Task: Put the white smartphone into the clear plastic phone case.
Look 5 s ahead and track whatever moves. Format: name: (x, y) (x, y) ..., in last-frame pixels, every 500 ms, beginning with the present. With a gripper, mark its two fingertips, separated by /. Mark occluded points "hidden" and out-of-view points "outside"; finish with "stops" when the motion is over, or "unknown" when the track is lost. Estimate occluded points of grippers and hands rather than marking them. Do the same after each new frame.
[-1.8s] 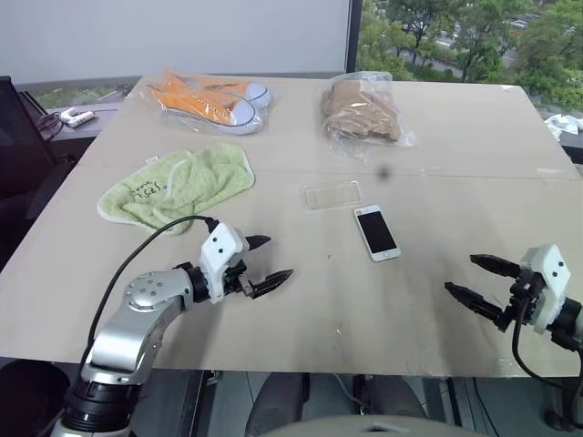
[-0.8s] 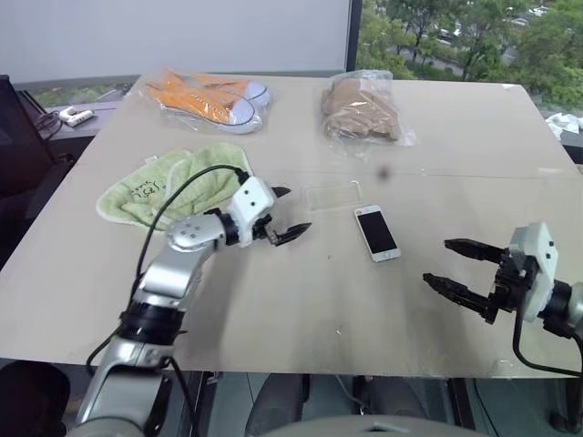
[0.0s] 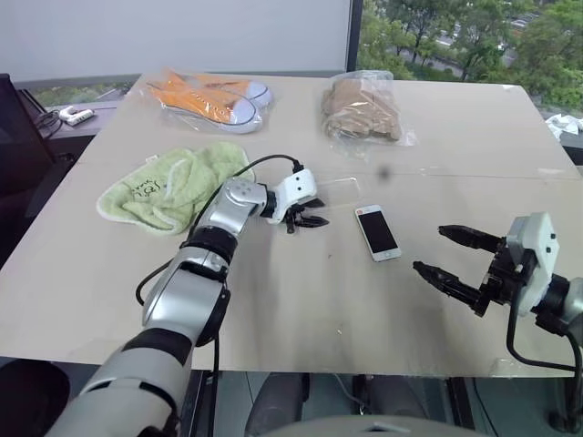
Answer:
clear plastic phone case: (331, 194) (326, 193) (328, 220) (330, 246) (323, 232) (315, 217) (312, 217) (312, 217) (313, 216) (314, 211) (323, 203)
left gripper: (325, 205)/(330, 222) (322, 204)/(323, 212) (317, 233)/(317, 237) (315, 260)/(315, 265) (324, 244)/(326, 248) (323, 206)/(326, 224) (304, 188)/(299, 226) (303, 211)/(285, 247) (296, 225)/(280, 254) (308, 229)/(303, 241) (333, 217)/(333, 221)

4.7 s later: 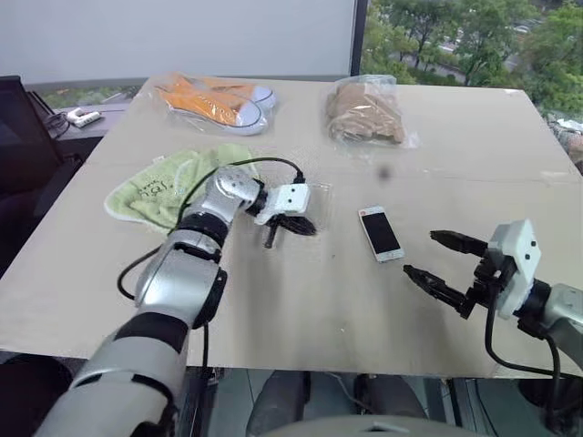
clear plastic phone case: (313, 208) (329, 199) (323, 207) (317, 214) (314, 217) (312, 217) (312, 217) (323, 221) (325, 251) (329, 262) (323, 263)
left gripper: (316, 229)/(315, 234) (344, 209)/(344, 212) (323, 217)/(319, 229) (301, 224)/(294, 246) (299, 220)/(292, 245) (304, 214)/(299, 234) (302, 222)/(300, 229) (320, 232)/(320, 236) (321, 264)/(321, 269) (319, 256)/(321, 285) (278, 247)/(281, 276)
right gripper: (430, 234)/(404, 267) (430, 238)/(404, 270) (427, 241)/(402, 274) (425, 244)/(400, 278) (420, 249)/(397, 286) (415, 250)/(392, 289) (412, 246)/(387, 284) (409, 245)/(385, 283) (405, 244)/(382, 283) (407, 244)/(381, 277) (398, 235)/(367, 254)

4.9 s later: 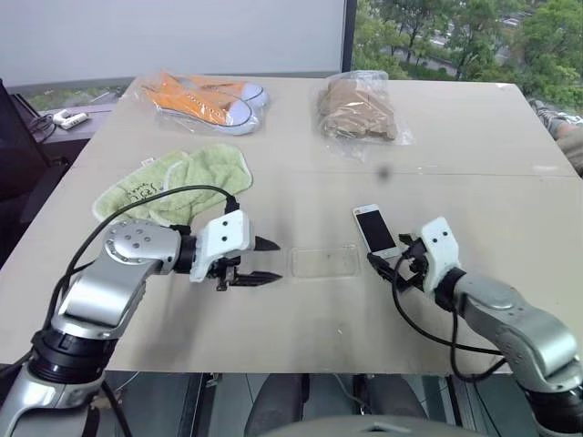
white smartphone: (376, 233) (375, 232) (375, 230) (374, 226) (368, 235) (359, 255) (354, 259) stops
left gripper: (281, 249)/(282, 277) (268, 241)/(274, 275) (256, 233)/(266, 273) (244, 239)/(255, 281) (239, 247)/(247, 289) (248, 246)/(254, 288) (256, 246)/(263, 287) (258, 247)/(264, 288) stops
right gripper: (399, 236)/(367, 255) (396, 234)/(367, 251) (394, 232)/(366, 247) (392, 227)/(366, 242) (381, 226)/(369, 254) (367, 237)/(370, 272) (361, 241)/(366, 275) (360, 241)/(365, 275) (356, 243)/(361, 279) (344, 238)/(348, 270) (334, 252)/(336, 262)

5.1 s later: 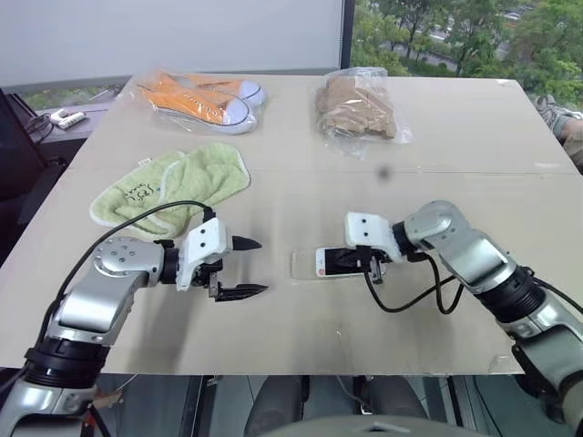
clear plastic phone case: (323, 263) (323, 263) (323, 263) (328, 263) (329, 263) (329, 263) (329, 263) (328, 262) (335, 254) (333, 264) (329, 269)
white smartphone: (350, 260) (350, 260) (351, 259) (354, 259) (350, 259) (340, 260) (331, 261) (328, 261) (335, 252) (332, 263) (328, 269)
left gripper: (262, 246)/(269, 287) (262, 246)/(269, 287) (267, 239)/(274, 278) (282, 225)/(290, 263) (286, 222)/(294, 259) (286, 222)/(294, 259) (285, 222)/(295, 259) (284, 223)/(294, 259) (290, 208)/(302, 244) (299, 221)/(307, 259) (306, 217)/(316, 257)
right gripper: (333, 258)/(334, 262) (329, 255)/(330, 259) (390, 238)/(390, 242) (393, 246)/(393, 251) (384, 254)/(385, 258) (374, 254)/(374, 258) (365, 255)/(365, 260) (362, 254)/(363, 258) (367, 253)/(368, 258) stops

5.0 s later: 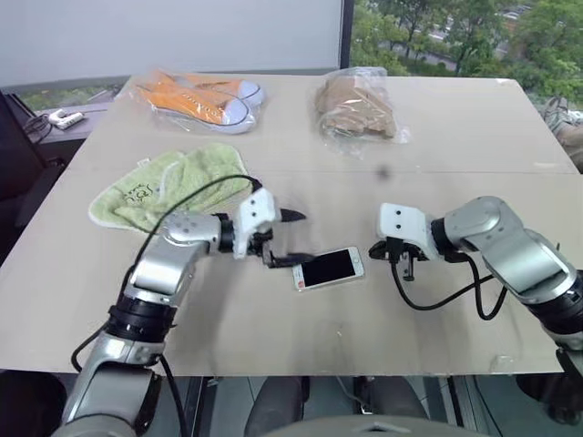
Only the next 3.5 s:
left gripper: (306, 217)/(316, 257) (309, 231)/(315, 270) (306, 232)/(314, 270) (305, 237)/(313, 275) (303, 239)/(312, 278) (302, 239)/(311, 279) (302, 238)/(310, 276) (248, 239)/(267, 271)
right gripper: (369, 250)/(370, 255) (344, 251)/(345, 256) (350, 264)/(351, 269) (352, 266)/(353, 270) (354, 270)/(355, 275) (346, 259)/(347, 263) (349, 261)/(350, 266) (398, 249)/(386, 286)

